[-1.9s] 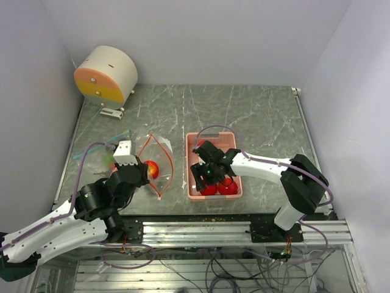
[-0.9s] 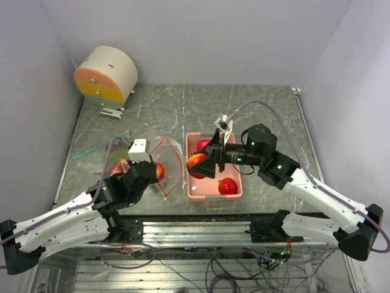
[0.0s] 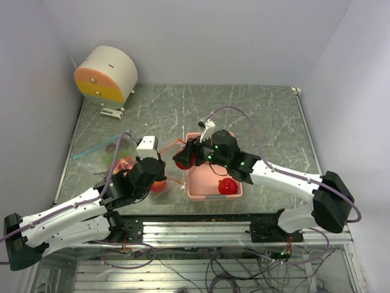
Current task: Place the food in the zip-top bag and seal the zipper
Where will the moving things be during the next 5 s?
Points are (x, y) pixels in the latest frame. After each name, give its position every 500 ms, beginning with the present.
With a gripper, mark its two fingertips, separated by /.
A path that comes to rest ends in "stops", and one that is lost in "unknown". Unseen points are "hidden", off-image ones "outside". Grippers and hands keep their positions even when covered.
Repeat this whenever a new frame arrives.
red-yellow pomegranate: (158, 183) (157, 184) (156, 183) (154, 181) (152, 181) (152, 182) (152, 183) (153, 185) (152, 184) (151, 181) (150, 181)
red-yellow pomegranate: (185, 159) (172, 166) (169, 168) (169, 167) (168, 168) stops
red apple: hidden (205, 152) (205, 152) (205, 151) (207, 149) (198, 155) (184, 161) (178, 168) (177, 175) stops
robot's right gripper: (175, 157)/(185, 152) (173, 158)/(192, 149) (197, 148)/(219, 146) (198, 147)/(218, 147) (198, 151)/(212, 151) (198, 153)/(210, 147) (175, 187)/(178, 173) (168, 161)/(184, 149) (174, 162)/(194, 149) (211, 181)/(234, 176) (214, 188)/(236, 184)

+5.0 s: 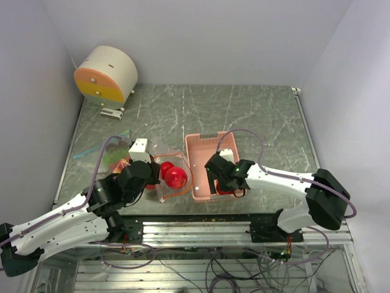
clear zip-top bag with orange zipper: (167, 173) (166, 173) (166, 175) (167, 175) (168, 174) (169, 172) (171, 173) (173, 174) (173, 171) (173, 163) (170, 149)
red-yellow pomegranate: (150, 181) (149, 181) (150, 183) (152, 185) (153, 187) (154, 189) hidden hidden hidden (157, 170) (162, 165)
red-yellow pomegranate: (166, 170) (165, 170) (166, 172) (166, 172) hidden hidden hidden hidden hidden (168, 164) (171, 154)
red apple: (175, 178) (174, 178) (174, 181) (175, 179) (176, 176) (177, 174) (178, 179) (180, 183) (178, 178) (180, 170) (165, 159)
red-yellow pomegranate: (225, 187) (218, 173) (196, 172) (185, 169) (181, 163) (179, 158) (180, 163) (180, 169) (177, 161) (174, 148) (175, 138)
robot's left gripper: (160, 165)/(160, 165) (158, 165)/(158, 165) (160, 167)/(160, 167) (162, 166)/(162, 166) (166, 166)/(166, 166) (166, 165)/(166, 165) (168, 165)/(168, 165) (169, 166)/(169, 166) (168, 166)/(168, 166) (142, 159)/(161, 164) (149, 168)/(165, 174)
robot's right gripper: (215, 189)/(235, 185) (212, 176)/(228, 173) (189, 179)/(196, 167) (177, 177)/(186, 167) (168, 164)/(183, 156) (171, 164)/(191, 153) (186, 175)/(203, 165) (191, 183)/(199, 178) (189, 171)/(190, 171) (188, 154)/(189, 154) (181, 137)/(181, 137)

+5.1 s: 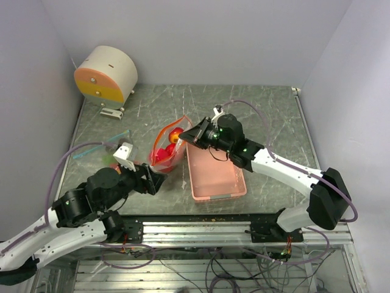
clear zip-top bag with orange zipper: (169, 146) (170, 146) (171, 148) (172, 154) (172, 170) (173, 185) (172, 191) (171, 193) (171, 195) (171, 192) (171, 186)
red-yellow pomegranate: (163, 164) (166, 165) (168, 168) (167, 175) (164, 191) (160, 206) (159, 212) (159, 211) (159, 211) (158, 207) (156, 201)
red-yellow pomegranate: (172, 151) (171, 152) (172, 155) (173, 161) (176, 177) (178, 193) (178, 198) (177, 198) (178, 199) (177, 197) (177, 193)
red apple: (160, 156) (162, 158) (164, 160) (166, 165) (166, 180) (166, 194) (166, 199) (166, 200) (166, 201) (167, 195) (168, 185)
red-yellow pomegranate: (176, 136) (175, 139) (176, 142) (177, 143) hidden hidden hidden hidden hidden hidden (184, 190)
robot's left gripper: (151, 168)/(167, 175) (144, 166)/(164, 170) (154, 167)/(163, 170) (155, 165)/(156, 165) (161, 167)/(161, 168) (170, 180)/(170, 181) (166, 185)/(167, 185) (166, 186)/(166, 187) (167, 187)/(167, 188) (168, 186)/(169, 186) (149, 166)/(161, 189)
robot's right gripper: (180, 135)/(180, 135) (179, 135)/(179, 135) (178, 134)/(178, 135) (181, 136)/(184, 138) (172, 169)/(177, 152) (180, 190)/(179, 170) (170, 191)/(166, 173) (166, 187)/(161, 167) (175, 191)/(167, 174) (171, 185)/(170, 184) (177, 171)/(177, 170)

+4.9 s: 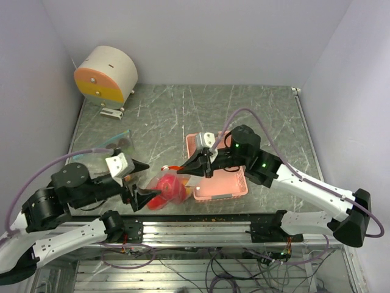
clear zip-top bag with orange zipper: (171, 186) (172, 185) (172, 182) (171, 184) (172, 186) (175, 193) (174, 194) (180, 190) (181, 193) stops
red-yellow pomegranate: (156, 201) (156, 202) (153, 195) (153, 197) (149, 201) (148, 204) (148, 205) (153, 203) (155, 206) stops
red-yellow pomegranate: (177, 193) (178, 195) (176, 192) (176, 194) (173, 198) (172, 204) (171, 205) (175, 203) stops
red apple: (168, 186) (170, 185) (168, 181) (170, 186) (167, 191) (168, 197) (167, 197) (169, 191) (172, 193) stops
red-yellow pomegranate: (184, 190) (185, 192) (184, 190) (184, 192) (181, 195) (180, 204) (180, 204) (185, 203) stops
robot's left gripper: (150, 167)/(162, 190) (162, 162)/(173, 184) (169, 162)/(179, 181) (182, 174)/(182, 174) (176, 177)/(176, 177) (181, 185)/(181, 185) (178, 184)/(178, 184) (171, 173)/(178, 191) (164, 169)/(173, 190) (178, 179)/(178, 179) (174, 181)/(174, 181)
robot's right gripper: (177, 172)/(177, 170) (178, 169)/(178, 168) (177, 168)/(177, 166) (178, 168)/(178, 167) (185, 171)/(186, 151) (175, 183)/(170, 164) (175, 179)/(173, 172) (175, 173)/(175, 172) (179, 176)/(179, 175) (180, 178)/(180, 177) (180, 177)/(178, 163)

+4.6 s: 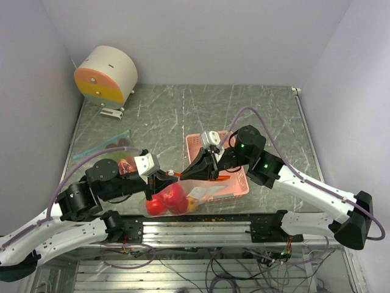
clear zip-top bag with orange zipper: (180, 193) (178, 194) (177, 195) (176, 195) (173, 194) (165, 193) (154, 192) (139, 190) (135, 185) (154, 159) (159, 158)
red-yellow pomegranate: (155, 205) (155, 207) (154, 208) (154, 208) (151, 208) (142, 208) (131, 208) (116, 208) (112, 206) (143, 189) (155, 183)
red-yellow pomegranate: (178, 204) (178, 204) (177, 204) (176, 203) (174, 203) (165, 203) (154, 203) (140, 201) (136, 197) (158, 174) (161, 169)
red apple: (172, 194) (171, 195) (170, 195) (169, 195) (166, 195) (157, 195) (145, 193) (129, 192) (124, 189) (147, 169) (156, 165)
red-yellow pomegranate: (188, 203) (187, 203) (185, 202) (185, 202) (182, 201) (173, 201) (164, 200) (151, 198) (146, 194) (163, 169) (163, 163)
robot's left gripper: (178, 179)/(178, 179) (175, 181)/(175, 181) (175, 181)/(175, 181) (174, 181)/(174, 181) (173, 181)/(173, 181) (164, 181)/(164, 181) (150, 178)/(150, 178) (129, 173)/(129, 173) (120, 172)/(120, 172) (144, 143)/(144, 143) (156, 140)/(158, 140)
robot's right gripper: (180, 177)/(179, 176) (176, 175)/(172, 160) (171, 177)/(167, 168) (168, 175)/(165, 169) (167, 173)/(166, 172) (169, 174)/(168, 173) (175, 171)/(175, 170) (183, 167)/(183, 165) (185, 162)/(186, 154) (190, 148)/(203, 132) (197, 147)/(214, 138)

